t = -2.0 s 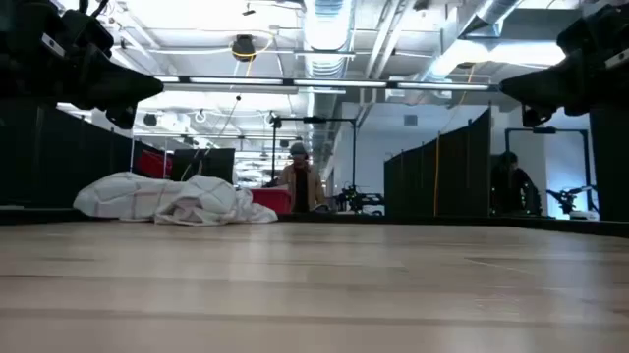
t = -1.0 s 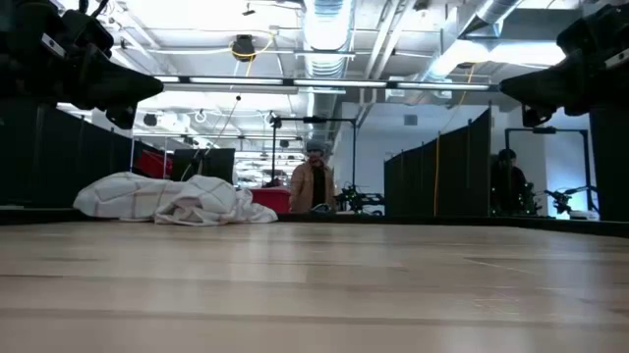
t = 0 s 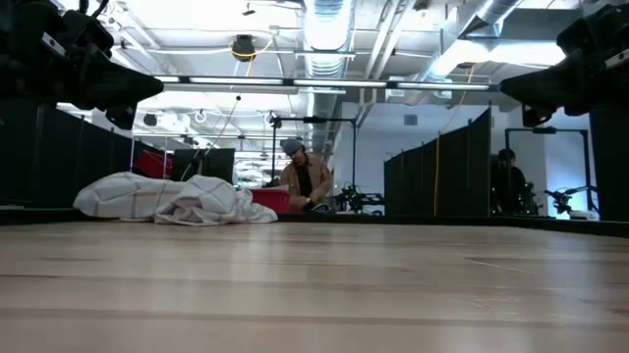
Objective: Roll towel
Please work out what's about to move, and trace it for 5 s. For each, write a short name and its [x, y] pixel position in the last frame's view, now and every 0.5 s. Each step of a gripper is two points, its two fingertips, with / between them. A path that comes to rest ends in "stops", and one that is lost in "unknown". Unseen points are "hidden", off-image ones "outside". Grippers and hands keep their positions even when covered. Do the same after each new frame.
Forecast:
white checkered towel: [171, 200] [171, 200] [171, 200] [171, 200] [171, 200] [173, 201] [179, 198] [184, 196] [201, 177] [214, 164] [220, 163]
left gripper: [163, 86]/[157, 86] [167, 28]/[161, 29] outside [146, 99]/[160, 95] [83, 173]/[167, 157] [107, 195]/[183, 182] [132, 182]/[178, 174] [157, 169]/[173, 166] [196, 100]/[202, 99] [222, 56]/[229, 56] [234, 54]/[240, 54]
right gripper: [499, 86]/[505, 86] [497, 87]/[503, 87] [492, 87]/[497, 87] [485, 91]/[489, 92] [484, 96]/[489, 97] [481, 99]/[486, 99] [483, 85]/[488, 85] [486, 70]/[490, 70] [463, 54]/[468, 54] [416, 69]/[421, 69] [362, 108]/[367, 107]

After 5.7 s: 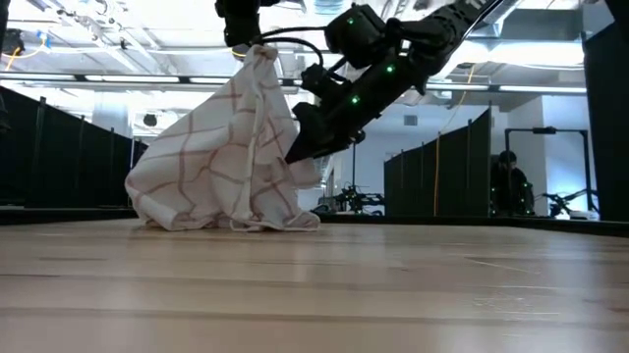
white checkered towel: [228, 161] [228, 161] [218, 156] [241, 202] [248, 201] [251, 199] [256, 195] [264, 189] [269, 196] [265, 189] [253, 171]
left gripper: [250, 52]/[255, 51] [246, 52]/[252, 51] [190, 51]/[212, 44] [172, 132]/[117, 91] [196, 241]/[143, 207] [230, 236]/[179, 207] [259, 205]/[221, 185] [256, 110]/[251, 109] [244, 134]/[239, 133] [237, 171]/[234, 170] [212, 114]/[213, 112]
right gripper: [286, 162]/[292, 161] [298, 161]/[302, 162] [312, 164]/[316, 165] [345, 168]/[349, 166] [339, 150]/[343, 150] [340, 151]/[344, 151] [341, 147]/[345, 147] [348, 133]/[352, 133] [354, 130]/[358, 130] [355, 133]/[359, 133] [352, 136]/[356, 136]

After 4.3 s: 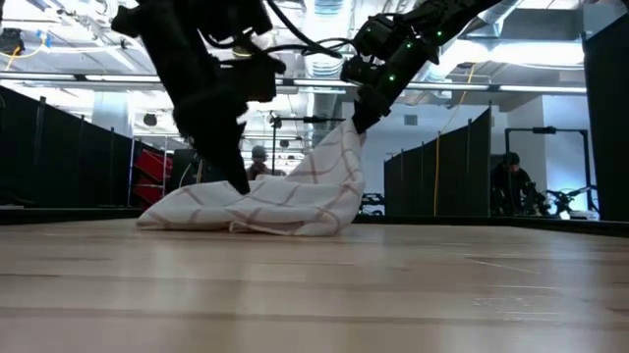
white checkered towel: [270, 196] [258, 178] [246, 161] [234, 143] [254, 185] [258, 193] [259, 194] [260, 192] [298, 158] [335, 124] [319, 120]
left gripper: [247, 194]/[242, 193] [222, 137]/[221, 135] [198, 80]/[201, 77] [173, 23]/[181, 20] [184, 128]/[191, 126] [184, 148]/[188, 147] [192, 180]/[197, 179] [200, 155]/[204, 154] outside outside outside
right gripper: [357, 132]/[361, 132] [353, 135]/[357, 135] [350, 138]/[353, 137] [346, 140]/[350, 139] [344, 143]/[348, 141] [345, 144]/[349, 143] [346, 145]/[350, 144] [351, 148]/[355, 146] [377, 92]/[381, 90] [419, 57]/[424, 55] [426, 49]/[430, 48]

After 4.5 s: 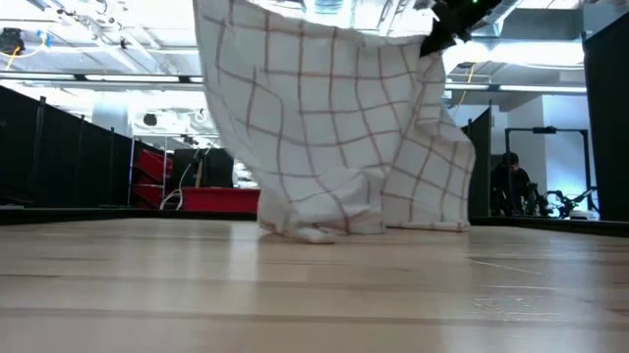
white checkered towel: [335, 124] [319, 120] [304, 116] [299, 134] [270, 146] [266, 146] [341, 185] [352, 240] [349, 246] [341, 251] [335, 250]
left gripper: outside outside outside outside outside outside outside outside [184, 150]/[189, 148] [214, 214]/[219, 212] [210, 224]/[216, 221]
right gripper: [419, 57]/[424, 55] [426, 49]/[430, 48] [433, 41]/[437, 40] [418, 61]/[423, 60] [379, 98]/[383, 97] [362, 102]/[366, 101] [370, 107]/[374, 106] [402, 98]/[406, 97] [440, 80]/[445, 76] [435, 96]/[441, 94] [425, 164]/[433, 163]

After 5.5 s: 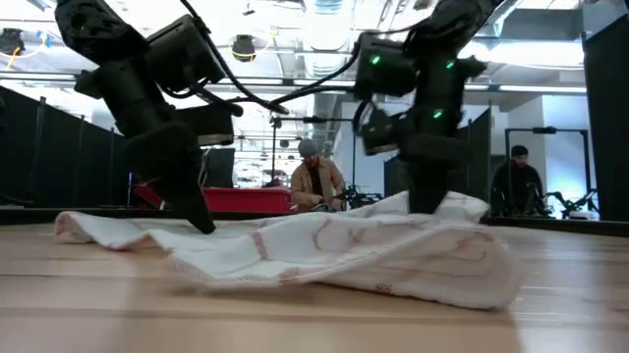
white checkered towel: [329, 250] [324, 253] [324, 255] [361, 269] [369, 277] [375, 277] [423, 269] [421, 269] [413, 269] [393, 267] [342, 263]
left gripper: [207, 234]/[213, 230] [202, 233]/[208, 230] [211, 228]/[216, 226] [201, 231]/[207, 228] [262, 190]/[266, 188] [259, 232]/[265, 230] [258, 235]/[265, 232] [275, 217]/[280, 215] [329, 190]/[334, 188] [360, 198]/[365, 196] [313, 218]/[319, 217]
right gripper: [415, 231]/[426, 231] [448, 181]/[456, 180] [437, 204]/[447, 203] [498, 241]/[511, 241] [527, 245]/[540, 245] [564, 248]/[578, 248] outside outside [506, 199]/[513, 198] [496, 201]/[503, 201] [496, 195]/[503, 195]

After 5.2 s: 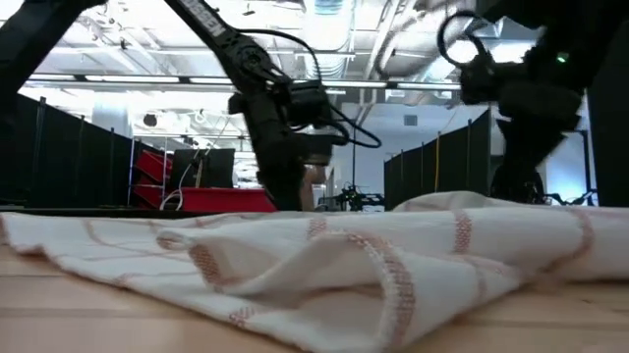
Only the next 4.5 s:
white checkered towel: [322, 261] [286, 262] [286, 262] [281, 262] [271, 261] [260, 261] [250, 265] [245, 269] [227, 269] [215, 269]
left gripper: [294, 227]/[300, 226] [240, 227]/[246, 227] [244, 227]/[250, 227] [242, 227]/[248, 227] [232, 226]/[238, 225] [279, 203]/[284, 201] [280, 219]/[286, 218] [256, 225]/[262, 224] [240, 188]/[245, 186] [233, 160]/[237, 158]
right gripper: [496, 192]/[503, 192] [383, 183]/[389, 183] [368, 218]/[374, 218] [444, 211]/[452, 211] [465, 186]/[472, 185] [436, 172]/[443, 170] [477, 223]/[487, 223] [543, 247]/[556, 247] [474, 209]/[483, 208] [412, 177]/[418, 176]

